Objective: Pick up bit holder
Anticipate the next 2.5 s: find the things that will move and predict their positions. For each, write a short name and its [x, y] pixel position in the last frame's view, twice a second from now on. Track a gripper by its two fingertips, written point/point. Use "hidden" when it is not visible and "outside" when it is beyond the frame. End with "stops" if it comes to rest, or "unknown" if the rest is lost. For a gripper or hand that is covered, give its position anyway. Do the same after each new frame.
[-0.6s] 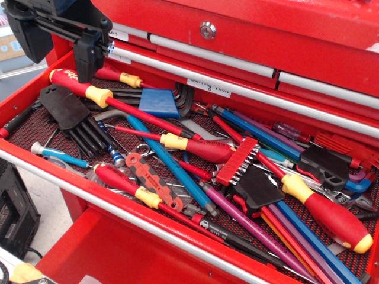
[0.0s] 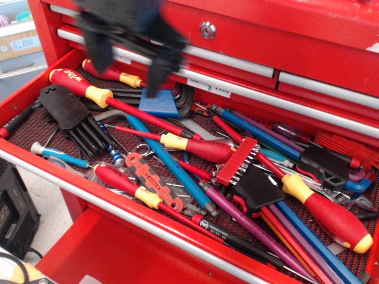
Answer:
black robot gripper: [101, 73]/[150, 98] [188, 111]/[235, 135] [214, 131]/[257, 153] [225, 147]/[264, 167] [235, 155]/[266, 172] [240, 158]/[263, 171]

